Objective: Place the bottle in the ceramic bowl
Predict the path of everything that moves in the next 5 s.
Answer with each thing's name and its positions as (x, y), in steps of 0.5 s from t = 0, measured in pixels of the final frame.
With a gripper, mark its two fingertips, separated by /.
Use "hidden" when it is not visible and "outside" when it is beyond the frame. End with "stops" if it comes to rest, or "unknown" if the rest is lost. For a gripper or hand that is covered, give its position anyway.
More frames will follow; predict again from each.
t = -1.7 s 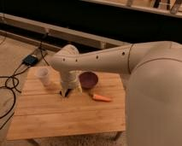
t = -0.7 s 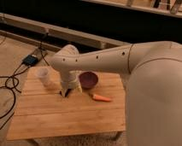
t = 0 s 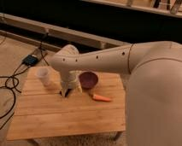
robot's right gripper: (65, 97)/(82, 95) (65, 97)/(82, 95) (66, 96)/(83, 94) (69, 88)/(84, 86) (71, 81)/(85, 80) (70, 76)/(83, 75) (70, 74)/(83, 73) (73, 73)/(86, 73) (73, 71)/(86, 71) (73, 72)/(85, 72) (74, 73)/(86, 74)

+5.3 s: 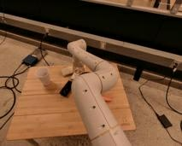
small white bottle: (78, 73) (79, 71) (80, 68) (82, 66) (85, 70) (89, 75) (91, 80) stops
robot's right gripper: (77, 74)/(84, 74) (79, 72)/(80, 72) (79, 68)/(80, 68) (85, 65)/(86, 65) (87, 68)/(88, 68) (90, 73)/(91, 73) (91, 77)/(92, 77) (91, 77)/(93, 77) (86, 79)/(97, 77) (83, 79)/(99, 76) (83, 79)/(99, 76)

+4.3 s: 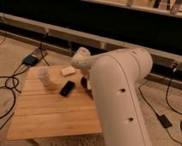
robot's right gripper: (84, 79)/(99, 76) (83, 80)/(99, 76) (83, 78)/(99, 75) (80, 78)/(97, 75) (74, 81)/(91, 77) (73, 78)/(90, 74) (73, 77)/(91, 73) stops

